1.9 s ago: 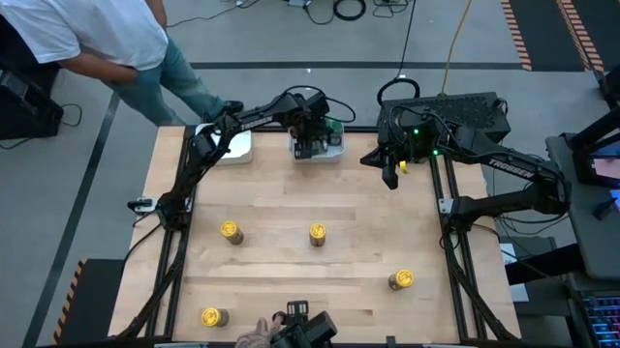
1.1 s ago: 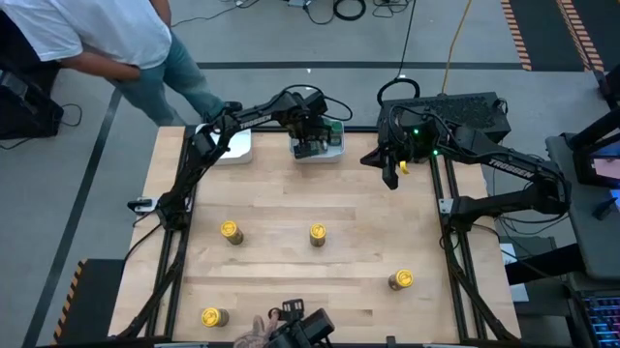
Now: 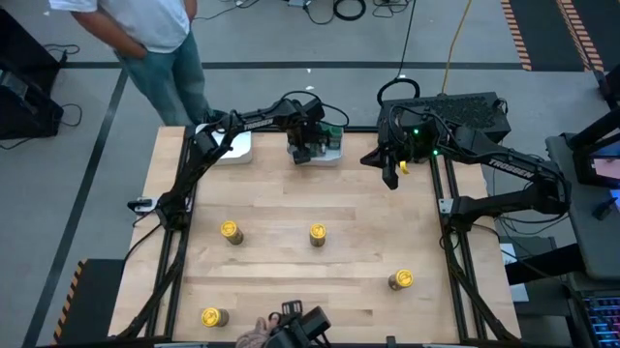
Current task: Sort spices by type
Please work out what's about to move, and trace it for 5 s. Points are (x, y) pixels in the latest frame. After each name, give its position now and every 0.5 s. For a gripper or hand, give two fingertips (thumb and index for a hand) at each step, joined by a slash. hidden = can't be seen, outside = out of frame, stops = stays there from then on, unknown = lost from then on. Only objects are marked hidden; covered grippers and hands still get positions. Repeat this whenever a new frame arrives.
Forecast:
green-lidded spice jar: (315, 147) (313, 145) (313, 139) (313, 139) (311, 150) (315, 147) (318, 136) stops
operator's hand: (275, 318)/(261, 318) (274, 320)/(261, 319) (273, 324)/(260, 322) (265, 340)/(252, 336) outside outside outside outside outside outside outside
robot's left gripper: (301, 143)/(304, 156) (300, 142)/(301, 152) (301, 137)/(302, 148) (304, 135)/(305, 145) (303, 148)/(302, 157) (310, 150)/(310, 160) (317, 141)/(319, 151) stops
robot's right gripper: (360, 161)/(360, 161) (360, 161)/(360, 161) (360, 161)/(360, 161) (360, 161)/(360, 161) (353, 152)/(353, 152) (339, 156)/(342, 142) (323, 149)/(325, 126) (316, 145)/(318, 122) (316, 142)/(317, 121) (316, 136)/(317, 126) (316, 138)/(317, 128)

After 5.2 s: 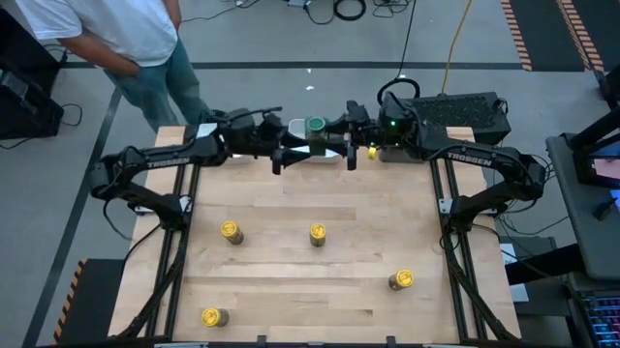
green-lidded spice jar: (316, 136) (320, 142) (320, 150) (314, 152) (312, 152) (313, 153) (312, 153) (307, 147) (298, 137) (289, 130) (291, 130)
robot's left gripper: (310, 143)/(311, 155) (288, 132)/(295, 132) (297, 144)/(308, 145) (305, 151)/(317, 153) (312, 155)/(323, 158) (313, 153)/(325, 156) (314, 153)/(323, 156) (312, 151)/(320, 154) (295, 130)/(300, 139) (289, 118)/(290, 130) (294, 121)/(292, 133)
robot's right gripper: (317, 140)/(317, 130) (321, 142)/(325, 132) (317, 158)/(321, 148) (319, 164)/(323, 154) (319, 164)/(324, 155) (319, 164)/(324, 155) (319, 165)/(324, 154) (320, 168)/(326, 151) (335, 149)/(344, 132) stops

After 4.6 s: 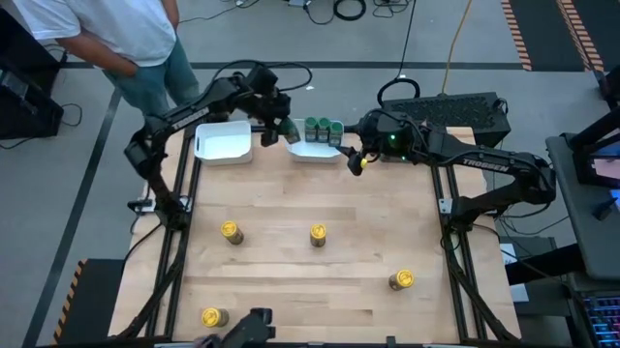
operator's hand: (225, 342)/(213, 335) (242, 315)/(225, 310) (255, 308)/(239, 306) (266, 301)/(250, 302) (263, 301)/(247, 303) (249, 316)/(234, 315) (234, 331)/(220, 327) (225, 340)/(212, 334) outside outside outside
robot's left gripper: (289, 121)/(289, 133) (293, 121)/(291, 133) (296, 124)/(294, 136) (298, 123)/(296, 135) (297, 120)/(295, 134) (297, 120)/(296, 135) (298, 111)/(297, 127) (290, 115)/(292, 130) (296, 179)/(297, 197) (318, 209)/(317, 228) (323, 219)/(321, 237)
robot's right gripper: (336, 146)/(345, 130) (336, 145)/(346, 130) (338, 142)/(348, 127) (338, 143)/(348, 128) (338, 143)/(348, 128) (338, 144)/(348, 128) (338, 144)/(348, 128) (335, 156)/(342, 139) (342, 182)/(346, 162) (346, 196)/(351, 177) (351, 217)/(354, 197)

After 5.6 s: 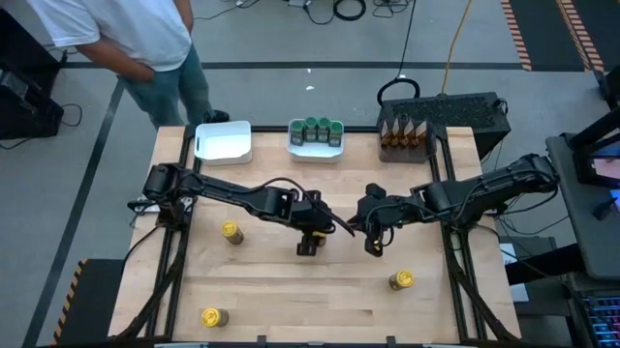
yellow-lidded spice jar: (318, 235) (318, 235) (316, 235) (313, 230) (291, 183) (271, 152) (256, 139) (240, 125) (240, 128) (242, 131) (243, 133)
robot's left gripper: (327, 220)/(325, 238) (326, 225)/(324, 242) (324, 224)/(321, 241) (322, 222)/(319, 237) (303, 178)/(306, 193) (254, 128)/(263, 139) (230, 105)/(241, 113) (234, 110)/(244, 118) (237, 119)/(248, 125) stops
robot's right gripper: (347, 226)/(347, 223) (346, 226)/(346, 226) (346, 226)/(346, 226) (346, 226)/(346, 226) (344, 216)/(344, 216) (341, 199)/(341, 199) (339, 191)/(339, 191) stops

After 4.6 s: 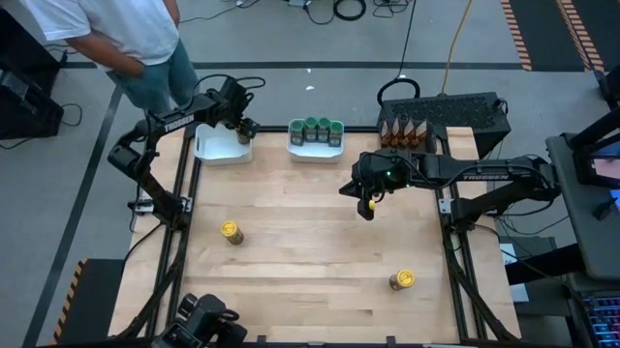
robot's left gripper: (238, 121)/(249, 127) (239, 122)/(250, 128) (238, 123)/(249, 130) (236, 122)/(251, 131) (230, 110)/(247, 120) (238, 151)/(251, 164) (236, 195)/(243, 215) (232, 214)/(234, 236) (232, 220)/(233, 242) stops

